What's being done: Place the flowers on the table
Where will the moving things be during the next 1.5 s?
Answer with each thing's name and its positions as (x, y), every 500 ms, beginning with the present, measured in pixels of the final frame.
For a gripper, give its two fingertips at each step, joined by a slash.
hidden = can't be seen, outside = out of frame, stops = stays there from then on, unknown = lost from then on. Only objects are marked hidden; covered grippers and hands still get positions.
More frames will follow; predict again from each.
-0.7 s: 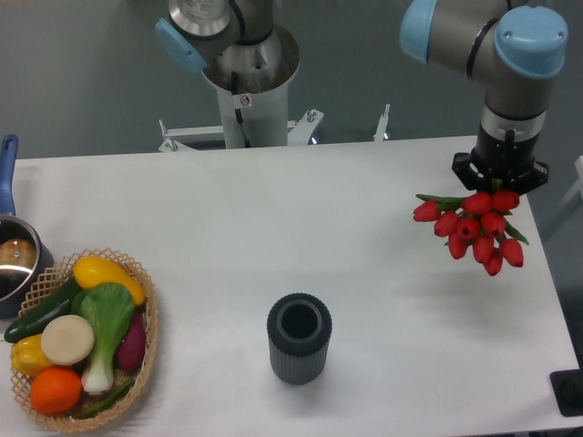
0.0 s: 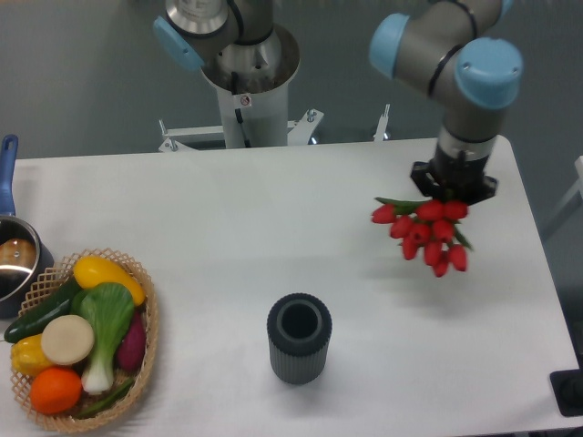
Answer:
red tulip bouquet: (428, 228) (395, 233) (363, 239) (353, 237)
black robot gripper: (442, 201)/(456, 206) (405, 207)/(424, 215) (368, 213)/(391, 224) (353, 214)/(403, 234)

